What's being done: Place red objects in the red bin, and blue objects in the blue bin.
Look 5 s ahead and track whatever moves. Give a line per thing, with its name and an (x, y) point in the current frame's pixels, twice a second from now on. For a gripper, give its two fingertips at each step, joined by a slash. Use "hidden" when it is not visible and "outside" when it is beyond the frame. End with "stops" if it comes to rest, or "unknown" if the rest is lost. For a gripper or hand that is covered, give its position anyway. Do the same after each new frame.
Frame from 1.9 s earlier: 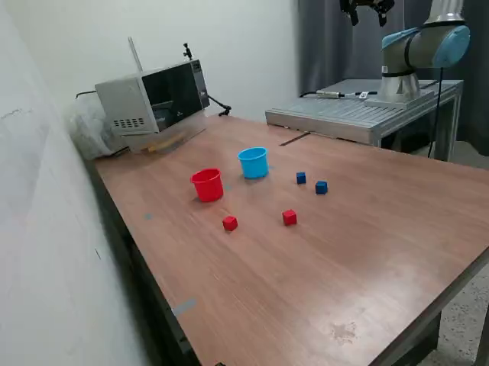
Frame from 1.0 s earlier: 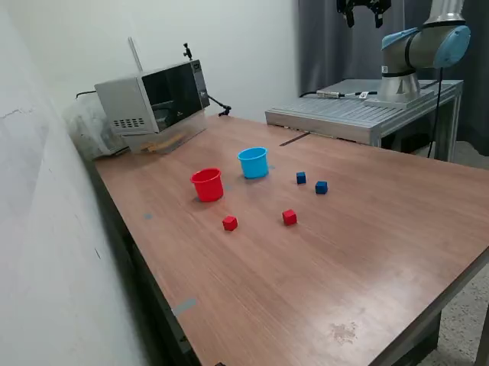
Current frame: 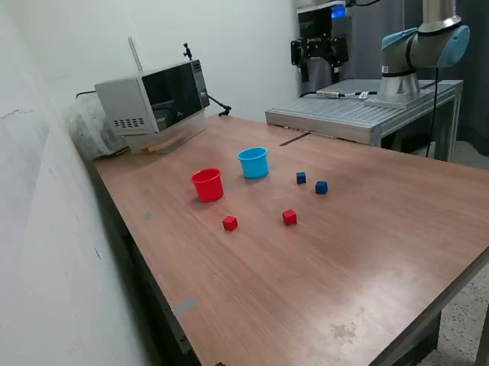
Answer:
blue cube: (322, 188) (322, 188) (322, 188) (322, 188) (322, 188) (319, 186) (303, 173) (270, 146) (248, 141) (246, 147) hidden
gripper: (308, 81)/(335, 81) (305, 127)/(336, 126) (306, 166)/(336, 167) (305, 184)/(334, 185) (306, 186)/(335, 188) (326, 192)/(326, 192) (308, 176)/(308, 176) (272, 150)/(272, 150) (247, 143)/(247, 143) (244, 149)/(244, 149) (247, 139)/(261, 147)

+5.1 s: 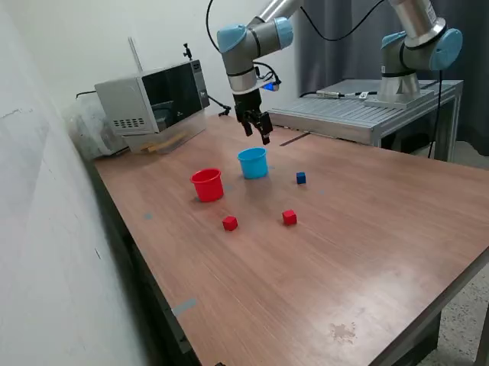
blue cube: (301, 178) (301, 178) (301, 178) (301, 178) (301, 178) (301, 178) (302, 178) (283, 162) (259, 145) (250, 141) hidden
gripper: (251, 136)/(267, 144) (278, 133)/(297, 140) (288, 142)/(298, 151) (293, 157)/(300, 167) (297, 166)/(305, 177) (300, 169)/(308, 180) (306, 178)/(306, 178) (287, 160)/(287, 160) (258, 142)/(258, 142) (254, 142)/(254, 142) (249, 132)/(251, 142)

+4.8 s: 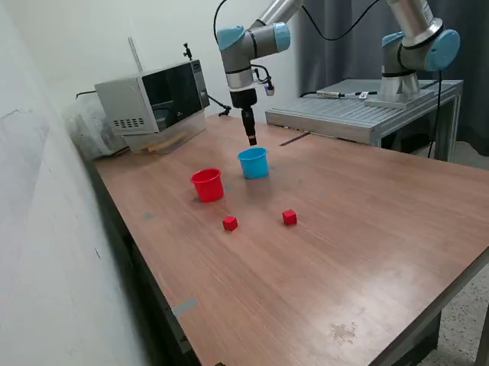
red cube: (290, 217) (290, 217) (290, 217) (290, 217) (290, 217) (290, 217) (276, 206) (263, 196) (246, 182) (212, 160) (200, 161)
gripper: (253, 137)/(254, 144) (255, 128)/(261, 137) (283, 142)/(300, 150) (294, 184)/(314, 197) (288, 201)/(307, 215) (285, 204)/(303, 218) (294, 219)/(294, 219) (287, 215)/(287, 215) (243, 179)/(243, 179) (208, 157)/(208, 157) (200, 162)/(200, 162)

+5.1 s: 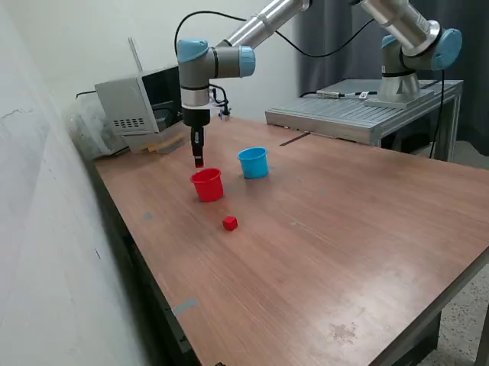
red cube: (230, 223) (230, 223) (230, 223) (230, 223) (230, 223) (230, 223) (230, 223) (222, 211) (212, 195) (205, 181) (199, 168)
gripper: (199, 163)/(199, 163) (197, 155)/(196, 168) (200, 158)/(209, 169) (212, 182)/(232, 190) (215, 211)/(238, 220) (215, 215)/(240, 223) (216, 218)/(242, 225) (229, 227)/(229, 227) (216, 207)/(216, 207) (201, 172)/(201, 172) (196, 160)/(196, 160)

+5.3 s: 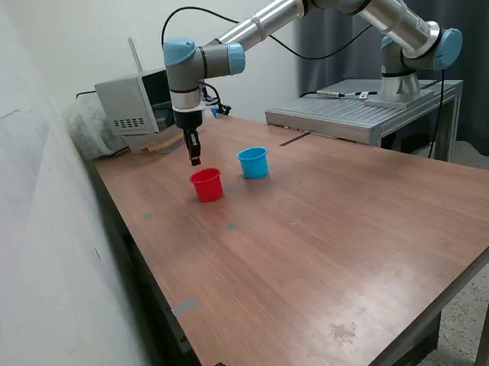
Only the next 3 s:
gripper: (195, 164)/(195, 164) (192, 158)/(198, 173) (204, 131)/(212, 144) (261, 94)/(275, 103) (312, 65)/(330, 71) (336, 51)/(356, 56) (336, 51)/(356, 55)

